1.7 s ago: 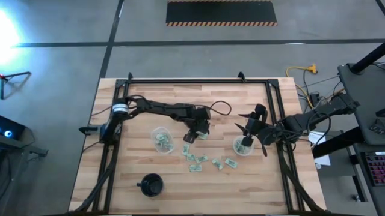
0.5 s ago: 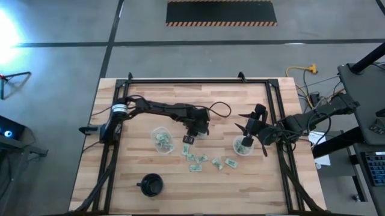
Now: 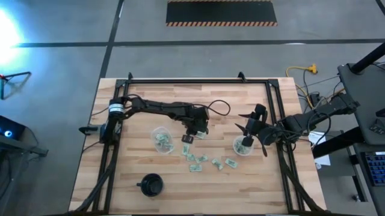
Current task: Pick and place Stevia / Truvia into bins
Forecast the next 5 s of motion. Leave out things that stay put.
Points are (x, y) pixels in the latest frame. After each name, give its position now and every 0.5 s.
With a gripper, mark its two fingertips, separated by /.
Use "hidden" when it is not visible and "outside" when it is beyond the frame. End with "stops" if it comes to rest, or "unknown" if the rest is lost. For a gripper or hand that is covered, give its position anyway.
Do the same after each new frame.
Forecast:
green sweetener packet: (200, 135) (200, 135) (200, 135) (200, 135) (200, 135) (199, 134) hidden hidden hidden (165, 139) (164, 140)
robot's left gripper: (198, 131)/(197, 132) (199, 128)/(196, 136) (199, 128)/(196, 136) (198, 129)/(196, 137) (197, 133)/(195, 137) (196, 134)/(196, 134) (191, 133)/(191, 134) (178, 136)/(178, 136) (164, 136)/(164, 136) (158, 136)/(158, 138) (157, 132)/(157, 138)
robot's right gripper: (236, 123)/(239, 115) (236, 123)/(239, 115) (235, 123)/(238, 116) (235, 123)/(238, 116) (235, 123)/(238, 116) (236, 122)/(238, 116) (236, 122)/(238, 117) (236, 122)/(238, 117) (236, 122)/(237, 117) (235, 122)/(237, 117) (230, 132)/(230, 127)

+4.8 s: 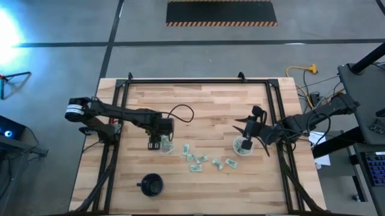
robot's left gripper: (159, 132)/(158, 138) (167, 131)/(167, 138) (177, 124)/(177, 131) (175, 124)/(175, 132) (172, 122)/(172, 129) stops
robot's right gripper: (233, 125)/(235, 120) (223, 147)/(222, 143) (216, 162)/(215, 157) (211, 165)/(213, 158) (214, 165)/(216, 158) (215, 166)/(217, 159) (216, 164)/(217, 161) (218, 161)/(218, 161) (229, 153)/(229, 153) (243, 146)/(243, 146) (245, 146)/(247, 143)

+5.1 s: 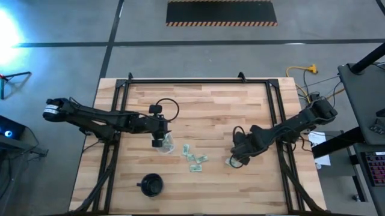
robot's left gripper: (171, 122)/(171, 129) (179, 132)/(178, 139) (189, 150)/(186, 156) (193, 151)/(190, 157) (196, 153)/(192, 159) (196, 153)/(193, 159) (195, 155)/(194, 156) (191, 152)/(191, 152) (173, 140)/(173, 140) (163, 138)/(163, 139) (168, 134)/(168, 139)
robot's right gripper: (245, 146)/(247, 143) (233, 145)/(234, 140) (230, 149)/(231, 144) (233, 151)/(234, 147) (232, 152)/(233, 148) (232, 152)/(233, 149) (232, 151)/(233, 149) (232, 151)/(232, 148) (231, 151)/(232, 149) (224, 156)/(225, 153) (225, 163)/(225, 160)

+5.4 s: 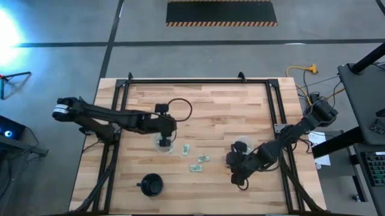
robot's right gripper: (227, 167)/(227, 162) (226, 166)/(227, 160) (226, 166)/(229, 158) (228, 164)/(230, 156) (228, 165)/(231, 157) (228, 164)/(230, 156) (228, 163)/(230, 156) (228, 161)/(229, 158) (228, 160)/(228, 160) stops

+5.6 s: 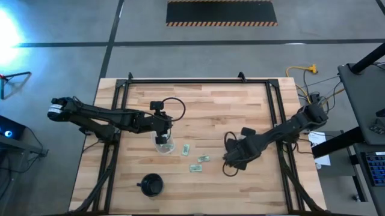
robot's left gripper: (172, 118)/(173, 123) (172, 118)/(173, 123) (174, 124)/(174, 130) (178, 137)/(177, 143) (174, 136)/(173, 141) (171, 132)/(170, 137) stops
robot's right gripper: (240, 147)/(240, 147) (244, 143)/(245, 142) (239, 144)/(242, 139) (216, 157)/(217, 151) (206, 160)/(206, 152) (203, 162)/(203, 154) (203, 162)/(203, 155) (205, 157)/(205, 157) (211, 153)/(211, 153) (229, 144)/(229, 144) (243, 140)/(243, 140)

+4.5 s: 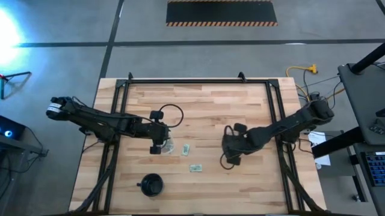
robot's left gripper: (170, 131)/(170, 137) (171, 131)/(170, 137) (171, 131)/(170, 137) (171, 131)/(171, 137) (180, 141)/(179, 147) (192, 155)/(190, 160) (197, 163)/(195, 168) (197, 165)/(195, 171) (196, 165)/(195, 171) (195, 168)/(194, 170) (193, 166)/(193, 167)
robot's right gripper: (229, 144)/(229, 144) (243, 140)/(243, 140) (244, 142)/(245, 140) (244, 144)/(247, 139) (231, 152)/(232, 145) (228, 151)/(229, 144) (232, 148)/(233, 143) stops

